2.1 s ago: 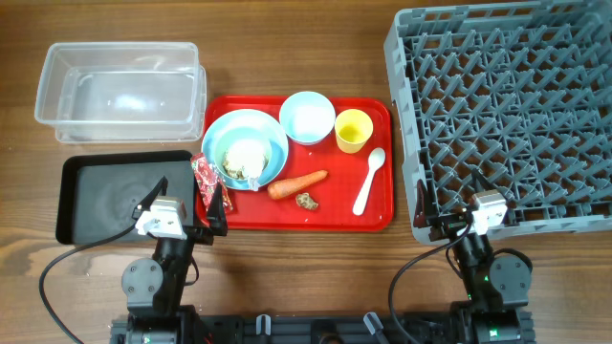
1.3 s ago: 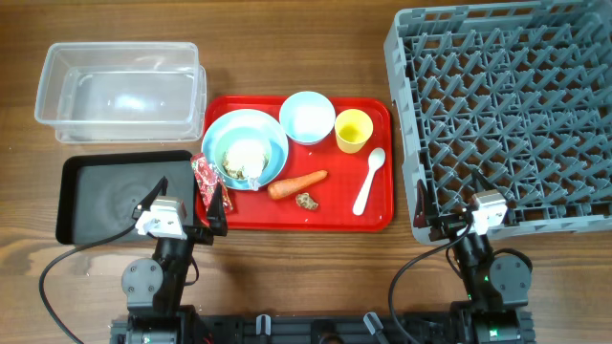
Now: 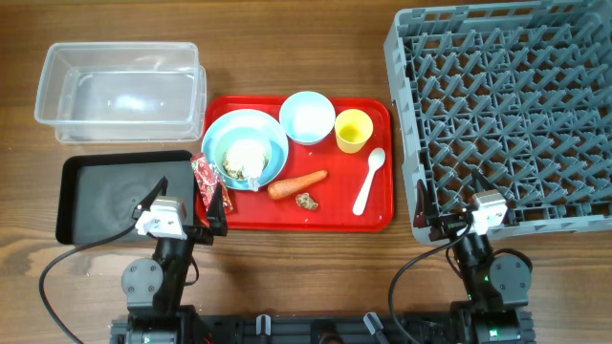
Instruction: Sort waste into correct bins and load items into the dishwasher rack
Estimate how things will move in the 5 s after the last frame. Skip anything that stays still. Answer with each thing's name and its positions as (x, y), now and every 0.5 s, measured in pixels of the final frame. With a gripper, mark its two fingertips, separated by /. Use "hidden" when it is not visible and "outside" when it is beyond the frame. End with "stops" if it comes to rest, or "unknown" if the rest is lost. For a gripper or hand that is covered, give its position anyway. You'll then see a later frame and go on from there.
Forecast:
crumpled white napkin: (251, 163) (251, 163) (251, 163) (251, 163) (251, 163) (251, 163) (251, 163) (251, 163) hidden hidden (174, 93)
robot's left gripper: (167, 179)/(218, 185) (167, 179)/(218, 185) (167, 179)/(218, 185) (168, 180)/(217, 184) (162, 163)/(210, 159) (172, 169)/(218, 156) (207, 144)/(250, 135) (243, 165)/(258, 162) (240, 146)/(240, 146) (153, 79)/(154, 79) (149, 113)/(176, 100)
robot's right gripper: (422, 177)/(472, 171) (422, 177)/(472, 171) (422, 177)/(472, 171) (423, 177)/(470, 174) (430, 160)/(481, 161) (422, 159)/(471, 165) stops

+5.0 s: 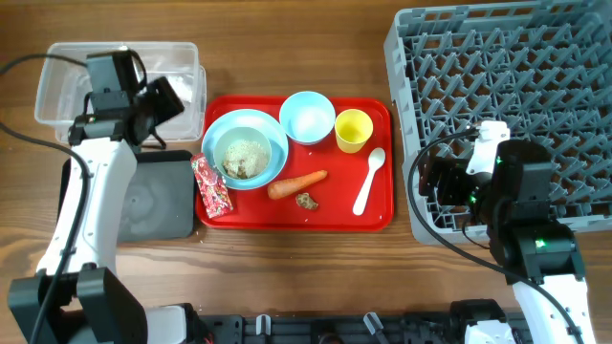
red snack wrapper: (211, 185) (211, 185) (211, 185) (211, 185) hidden hidden hidden (137, 80) (138, 99) (140, 118) (141, 121)
robot's left gripper: (149, 113)/(176, 100) (172, 180)/(201, 162) (204, 202)/(234, 189) (209, 198)/(240, 190) (213, 208)/(235, 201) (222, 206)/(222, 206) (206, 151)/(206, 151) (156, 86)/(156, 86) (143, 93)/(168, 79) (211, 154)/(233, 147) (253, 144)/(277, 143)

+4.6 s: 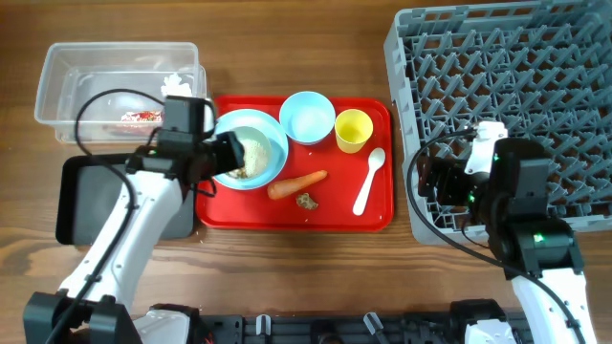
pale green bowl: (243, 153) (243, 153) (243, 153) (241, 155) (232, 164) (218, 172) (183, 173) (160, 168) (159, 160) stops
rice and food scraps: (245, 160) hidden hidden hidden hidden (217, 182) (176, 184) (149, 188) (152, 191) (156, 191) (157, 190)
robot's left gripper: (222, 156)/(244, 150) (255, 147)/(278, 145) (262, 154)/(276, 153) (266, 150)/(266, 150) (258, 160)/(258, 160) (236, 161)/(236, 161) (176, 154)/(176, 154) (157, 151)/(157, 151) (147, 143)/(147, 143) stops

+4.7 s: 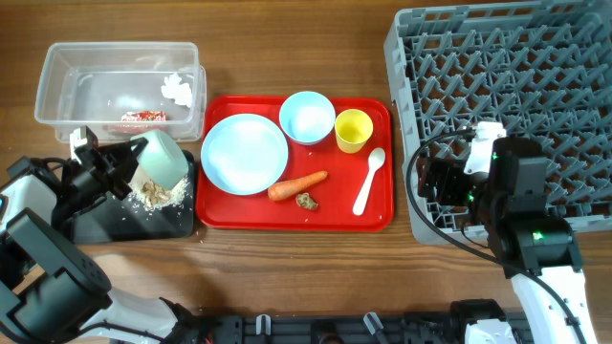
pale green bowl: (162, 159) (161, 158) (160, 158) (181, 157) (234, 156) (245, 156) stops
yellow cup: (353, 130) (353, 130) (353, 130) (353, 130) (353, 130) (353, 130) (353, 130) (353, 130) (357, 138) (340, 118) (332, 105)
robot's left gripper: (147, 141)/(147, 141) (139, 141)/(139, 141) (140, 141)/(140, 141) (177, 130)/(177, 130) (261, 142)/(261, 142) (259, 152)/(272, 152) (277, 107)/(300, 108) (334, 112)/(357, 118) (339, 131)/(343, 132) (319, 115)/(319, 115) (308, 107)/(308, 107)
robot's right gripper: (421, 163)/(470, 170) (421, 164)/(470, 171) (421, 164)/(470, 171) (421, 164)/(470, 171) (421, 164)/(470, 171) (421, 164)/(470, 171) (421, 164)/(470, 171) (421, 164)/(470, 171) (421, 164)/(470, 171) (431, 158)/(483, 166) (372, 153)/(408, 140)

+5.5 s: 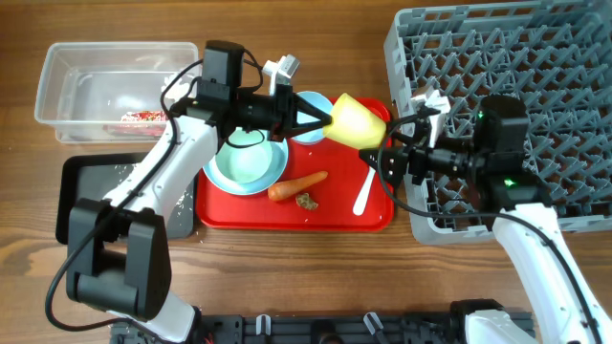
yellow cup: (355, 122) (354, 123) (353, 123) (382, 121) (462, 104) (563, 142) (588, 167) (579, 170) stops
robot's left gripper: (330, 121)/(330, 121) (333, 123)/(333, 122) (332, 122)/(332, 122) (319, 130)/(325, 126) (260, 150)/(268, 147) (242, 137)/(252, 135) (241, 137)/(251, 134) (241, 137)/(251, 134) (238, 138)/(254, 134) (225, 148)/(252, 141) (189, 155)/(218, 141)
robot's right gripper: (355, 150)/(378, 129) (354, 149)/(368, 128) (356, 144)/(367, 130) (367, 136)/(386, 132) (462, 119)/(492, 129) (574, 143)/(599, 169) (591, 157)/(610, 187) (577, 128)/(601, 172) (491, 104)/(520, 130) (353, 99)/(395, 95) (327, 121)/(355, 122)

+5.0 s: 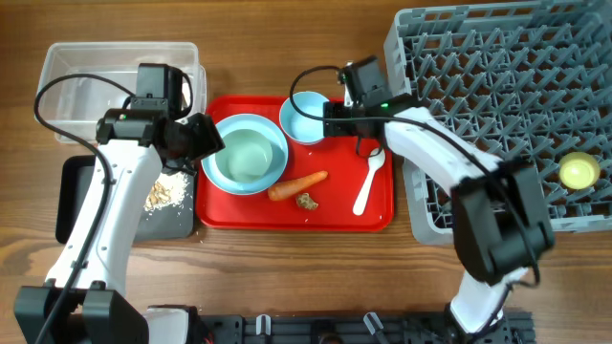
light blue bowl: (307, 118) (322, 122) (425, 70) hidden hidden hidden hidden hidden (591, 103) (582, 104) (580, 104)
robot's right gripper: (327, 121)/(355, 122) (349, 123)/(349, 123) (469, 74)/(470, 74) outside outside outside outside outside (596, 74)/outside (524, 68)/(554, 64) (434, 74)/(474, 66)

